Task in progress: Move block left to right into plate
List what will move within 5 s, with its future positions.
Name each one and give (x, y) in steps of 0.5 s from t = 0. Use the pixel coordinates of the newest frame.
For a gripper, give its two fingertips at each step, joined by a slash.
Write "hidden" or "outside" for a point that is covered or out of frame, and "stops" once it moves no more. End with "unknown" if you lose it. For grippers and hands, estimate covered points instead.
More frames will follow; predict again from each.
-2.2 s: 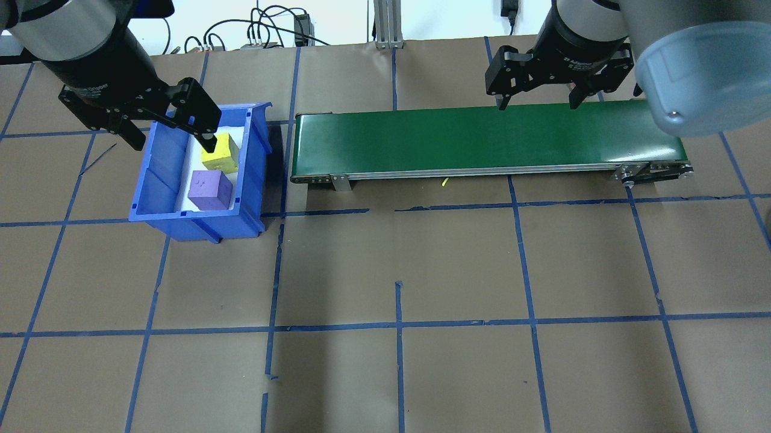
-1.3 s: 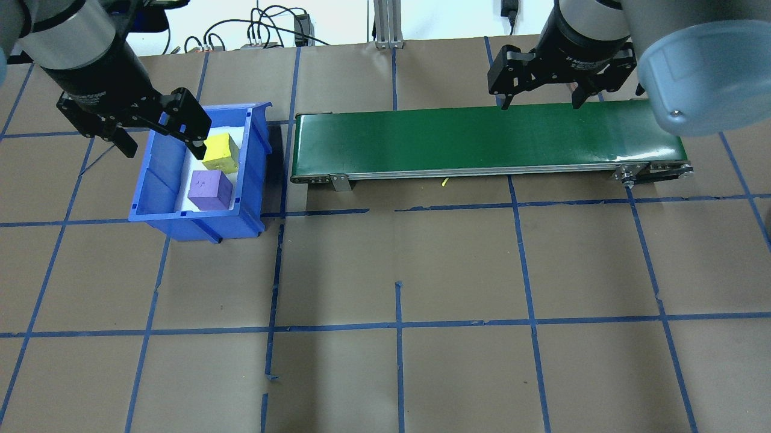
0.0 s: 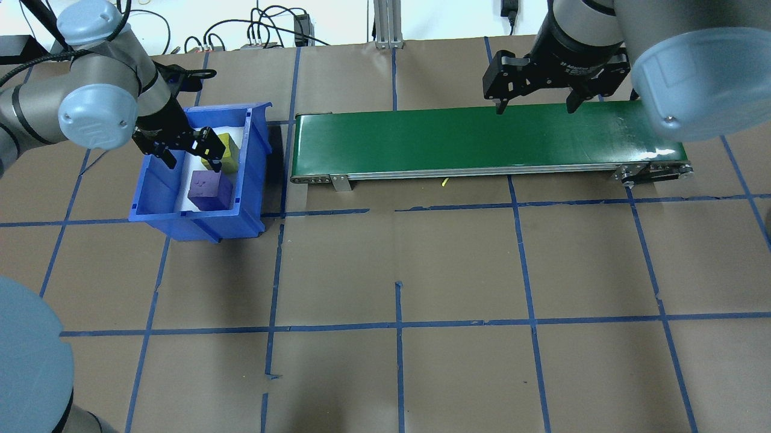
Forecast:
purple block: (210, 190) (209, 190) (204, 186) (201, 161) (233, 130) (292, 124) (314, 132) (331, 137) (347, 136) (362, 135) (378, 134)
robot's left gripper: (174, 165)/(217, 169) (190, 181)/(222, 184) (203, 187)/(214, 188) (180, 163)/(193, 164) (232, 125)/(245, 124) (294, 120)/(306, 119) (294, 129)/(336, 125) (298, 129)/(341, 125) (266, 114)/(313, 111) (206, 114)/(252, 109) (190, 131)/(233, 122)
robot's right gripper: (501, 107)/(566, 107) (501, 107)/(567, 107) (501, 107)/(567, 107) (500, 108)/(566, 108) (500, 109)/(566, 108) (500, 108)/(566, 108) (500, 109)/(566, 109) (502, 109)/(567, 109) (504, 108)/(570, 108) (505, 117)/(570, 110) (510, 135)/(575, 127)

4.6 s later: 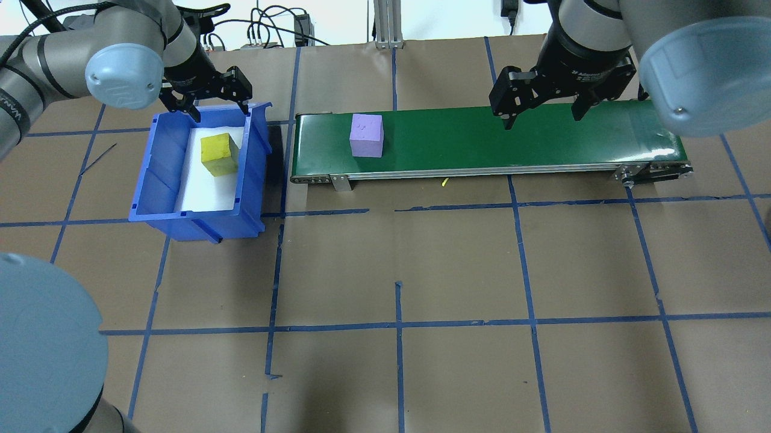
purple block: (366, 135) (382, 134) (397, 133) (414, 132) (429, 132) (444, 132) (459, 131) (476, 130) (490, 130) (507, 129) (521, 128)
yellow block: (219, 154) (219, 154) (219, 154) (218, 153) (205, 142) (204, 121) (252, 104) (316, 126) (326, 135) (331, 137) (345, 136)
robot's left gripper: (201, 117)/(245, 111) (187, 136)/(229, 126) (196, 147)/(234, 134) (219, 157)/(232, 153) (200, 146)/(212, 142) (186, 119)/(200, 115) (247, 104)/(261, 102) (311, 126)/(324, 125) (310, 135)/(344, 134) (304, 131)/(347, 130) (270, 114)/(320, 113)
robot's right gripper: (507, 122)/(572, 114) (509, 136)/(574, 129) (511, 139)/(575, 130) (511, 141)/(574, 128) (538, 138)/(598, 126) (624, 122)/(688, 121) (672, 125)/(737, 131) (680, 128)/(744, 136) (660, 143)/(717, 151) (645, 147)/(697, 155) (623, 125)/(668, 136)

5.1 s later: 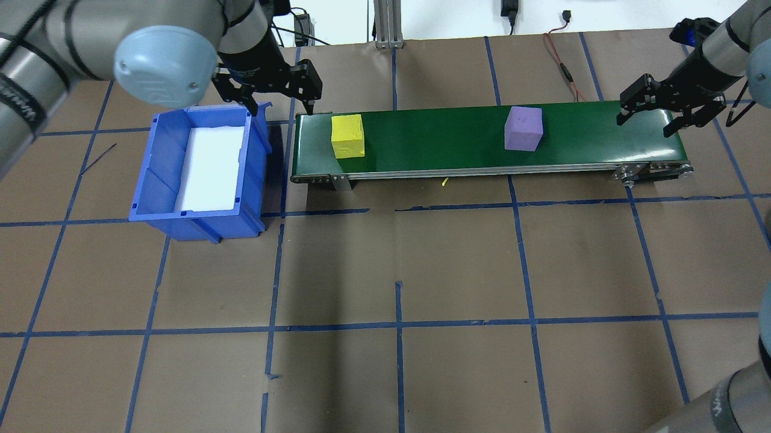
purple block: (523, 127) (537, 127) (552, 127) (567, 126) (582, 126) (596, 126) (613, 124) (676, 124) hidden hidden hidden
yellow block: (347, 136) (362, 135) (376, 135) (391, 135) (405, 134) (421, 133) (437, 132) (452, 132) (468, 131) (484, 130) (499, 129)
robot's left gripper: (260, 114)/(312, 113) (174, 136)/(237, 137) (159, 153)/(225, 155) (149, 149)/(216, 154) (147, 147)/(214, 151) (139, 143)/(206, 145) (130, 141)/(197, 142) (127, 140)/(194, 140) (132, 141)/(198, 141) stops
robot's right gripper: (620, 123)/(664, 135) (597, 117)/(636, 133) (594, 111)/(632, 127) (577, 104)/(616, 119) (576, 112)/(615, 125) (577, 120)/(607, 130) (595, 129)/(612, 134) (658, 127)/(677, 127) outside outside outside

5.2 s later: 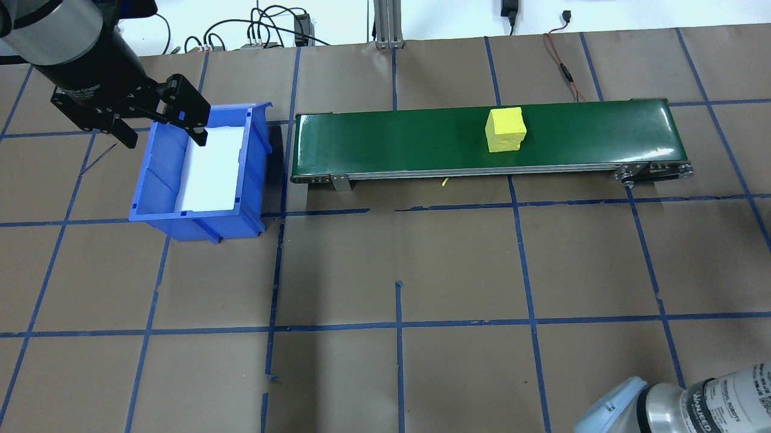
yellow block: (505, 129) (521, 129) (538, 128) (554, 127) (570, 126) (582, 126) (602, 125) (717, 136) hidden hidden hidden
robot's right gripper: outside outside (697, 118)/(743, 119) (588, 101)/(632, 105) (554, 108)/(594, 112) (560, 127)/(580, 127) (585, 130)/(601, 130) (708, 145)/(725, 143) outside outside outside

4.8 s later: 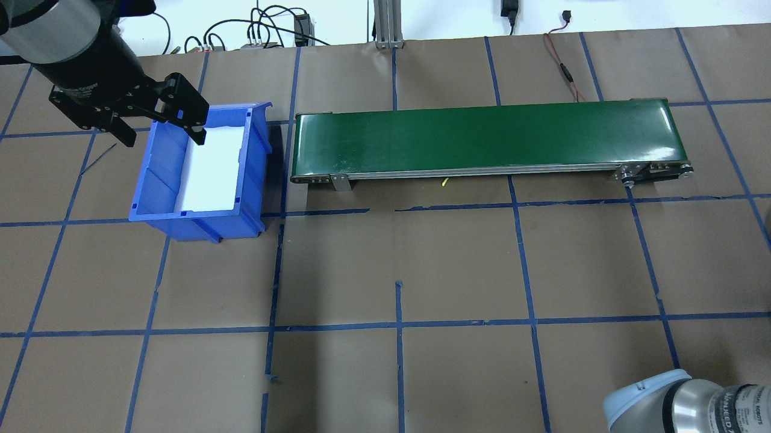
robot's left gripper: (134, 141)/(200, 140) (134, 141)/(200, 139) (135, 141)/(200, 140) (134, 141)/(200, 139) (133, 141)/(199, 140) (132, 140)/(199, 138) (134, 130)/(200, 128) (139, 130)/(205, 129) (146, 141)/(212, 139) (153, 147)/(218, 147) (153, 146)/(218, 146)
robot's right gripper: outside outside outside outside outside outside (729, 157)/outside (577, 128)/(649, 126) (502, 112)/(573, 114) (521, 105)/(590, 113) (528, 115)/(598, 122)

